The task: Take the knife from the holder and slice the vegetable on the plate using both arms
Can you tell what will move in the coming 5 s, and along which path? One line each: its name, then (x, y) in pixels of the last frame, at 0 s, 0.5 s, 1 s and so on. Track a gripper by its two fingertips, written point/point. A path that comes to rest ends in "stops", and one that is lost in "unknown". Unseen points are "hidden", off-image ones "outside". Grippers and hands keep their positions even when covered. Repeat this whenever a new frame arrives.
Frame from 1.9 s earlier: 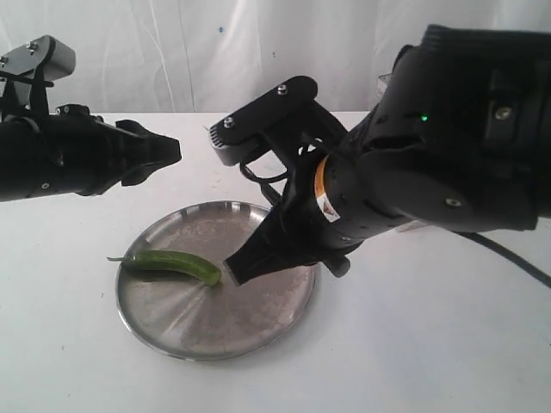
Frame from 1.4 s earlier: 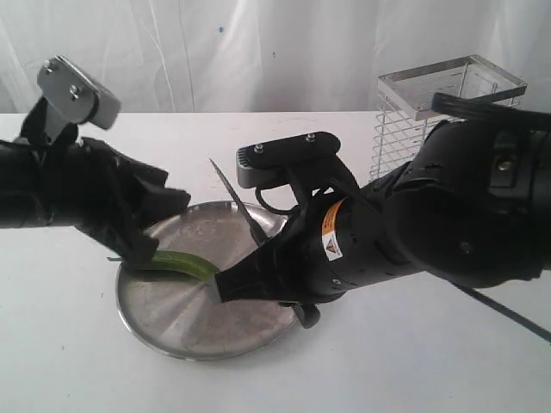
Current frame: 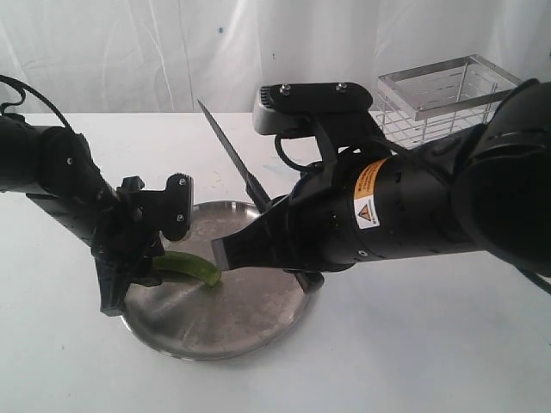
black knife: (262, 201) (267, 188) (268, 179) (264, 172) (262, 169) (260, 165) (260, 164) (277, 185) (274, 229) (266, 278) (248, 306)
green cucumber: (170, 262) (170, 262) (170, 262) (172, 262) (174, 262) (174, 264) (176, 266) (179, 263) (180, 275) (180, 291) (181, 297)
robot's left gripper: (159, 253)/(160, 286) (160, 281)/(161, 284) (166, 254)/(169, 289) (177, 250)/(179, 280) (163, 270)/(165, 278) (166, 247)/(177, 291) (160, 271)/(167, 304) (155, 269)/(167, 288) (142, 318)/(163, 330) (141, 306)/(180, 322) (144, 266)/(183, 281)
robot's right gripper: (258, 243)/(275, 238) (259, 237)/(275, 233) (264, 223)/(281, 218) (260, 218)/(277, 214) (256, 212)/(273, 208) (254, 209)/(271, 205) (251, 205)/(269, 201) (266, 221)/(283, 216) (295, 293)/(312, 288) (258, 326)/(275, 323) (240, 351)/(256, 350)

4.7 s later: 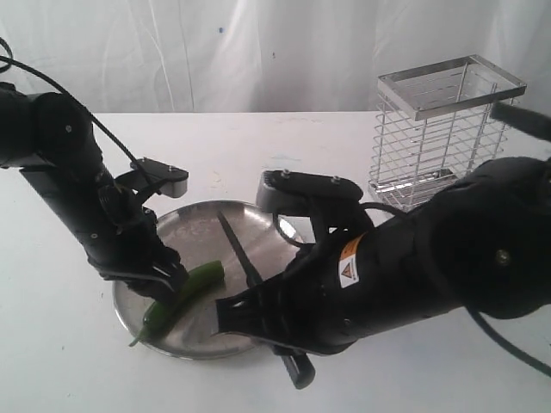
black knife: (263, 298) (244, 311) (237, 316) (235, 315) (234, 317) (232, 319) stops
robot's left gripper: (141, 287)/(180, 302) (147, 257)/(186, 272) (148, 254)/(188, 269) (149, 251)/(189, 265) (150, 250)/(189, 264) (151, 248)/(190, 262) (156, 245)/(196, 257) (172, 233)/(196, 239) (205, 232)/(207, 233) (215, 243)/(218, 244) (218, 237)/(221, 238)
robot's right gripper: (253, 336)/(270, 334) (237, 357)/(253, 357) (225, 353)/(241, 354) (226, 358)/(241, 358) (224, 355)/(239, 355) (220, 359)/(236, 359) stops

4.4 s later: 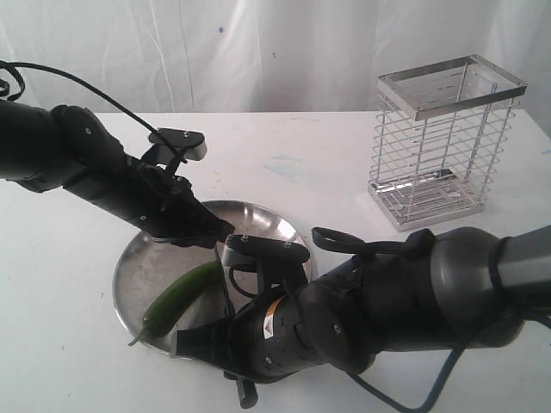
black knife: (232, 322) (232, 321) (232, 321) (232, 322) (232, 323) (234, 328) (236, 334) stops
robot's left gripper: (215, 240)/(218, 241) (216, 239)/(219, 239) (215, 217)/(217, 216) (228, 222)/(229, 221) (229, 254)/(231, 253) (228, 219)/(230, 218) (229, 262)/(231, 261) (228, 243)/(230, 242) (225, 253)/(226, 252) (221, 284)/(223, 284) (233, 288)/(235, 288)
robot's right gripper: (221, 361)/(236, 361) (221, 361)/(236, 361) (221, 361)/(236, 361) (222, 361)/(237, 361) (222, 363)/(237, 363) (222, 362)/(237, 362) (227, 372)/(242, 372) (232, 382)/(246, 381) stops

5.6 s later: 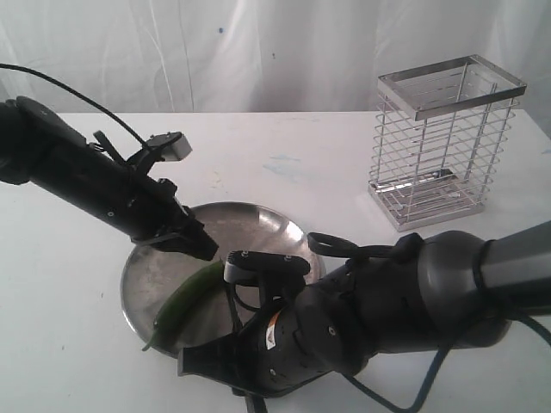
black knife: (238, 335) (238, 339) (257, 322) (265, 317) (266, 317) (265, 314) (255, 304) (246, 307) (240, 309) (237, 310) (233, 311)
robot's left gripper: (220, 257)/(222, 257) (200, 281)/(202, 282) (214, 265)/(217, 265) (229, 245)/(231, 245) (241, 250)/(243, 250) (252, 204)/(254, 204) (215, 218)/(217, 218) stops
robot's right gripper: (231, 383)/(246, 382) (231, 393)/(247, 392) (256, 371)/(270, 367) (268, 363)/(283, 358) (270, 362)/(285, 356) (271, 359)/(286, 354) (256, 347)/(271, 342) (246, 344)/(260, 339) (240, 350)/(254, 347) (234, 349)/(249, 345) (233, 353)/(247, 349)

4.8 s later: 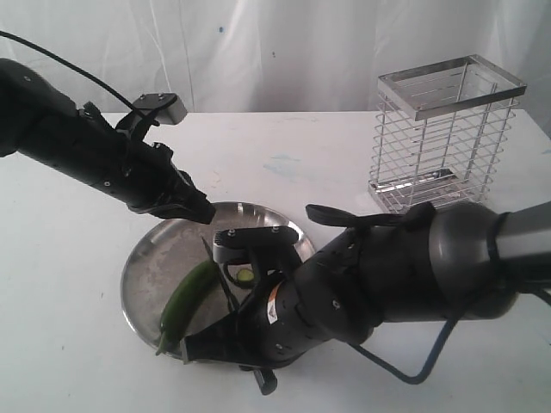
robot's left gripper: (214, 217)/(216, 217) (214, 217)/(216, 217) (215, 220)/(217, 220) (215, 220)/(217, 220) (215, 220)/(217, 220) (204, 238)/(207, 239) (212, 223)/(215, 223) (218, 237)/(220, 237) (221, 262)/(223, 262) (215, 221)/(217, 221) (210, 228)/(212, 228)

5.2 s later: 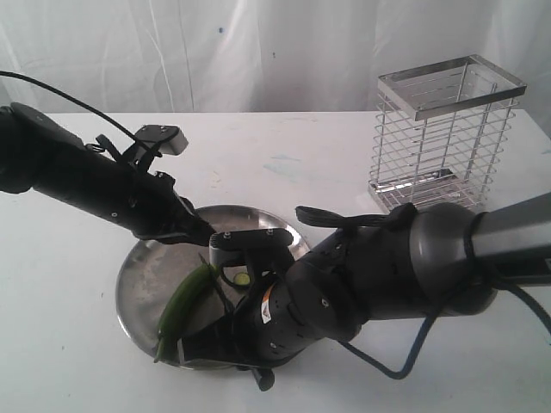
black knife: (233, 319) (236, 320) (242, 322) (243, 325) (243, 327) (240, 322) (239, 321) (242, 327) (244, 329) (249, 334) (254, 339)
green cucumber: (182, 305) (184, 306) (188, 307) (188, 309) (188, 310) (187, 309) (187, 308) (188, 310) (189, 311) (192, 314) (194, 316)
round steel plate: (216, 286) (218, 287) (223, 288) (224, 289) stops
small cucumber slice: (242, 279) (244, 279) (249, 281) (250, 282) stops
robot's left gripper: (215, 237)/(217, 237) (221, 265)/(224, 266) (229, 298)/(231, 298) (218, 278)/(220, 278) (217, 278)/(219, 278) (220, 264)/(222, 264) (222, 263)/(224, 263) (223, 266)/(225, 266) (223, 282)/(225, 283) (230, 296)/(232, 296) (210, 258)/(212, 258)
robot's right gripper: (232, 356)/(246, 352) (232, 356)/(246, 352) (237, 362)/(251, 358) (238, 363)/(253, 359) (243, 369)/(257, 365) (239, 363)/(253, 359) (238, 361)/(252, 357) (241, 368)/(256, 363) (241, 368)/(256, 363) (247, 376)/(261, 371) (256, 387)/(270, 382)

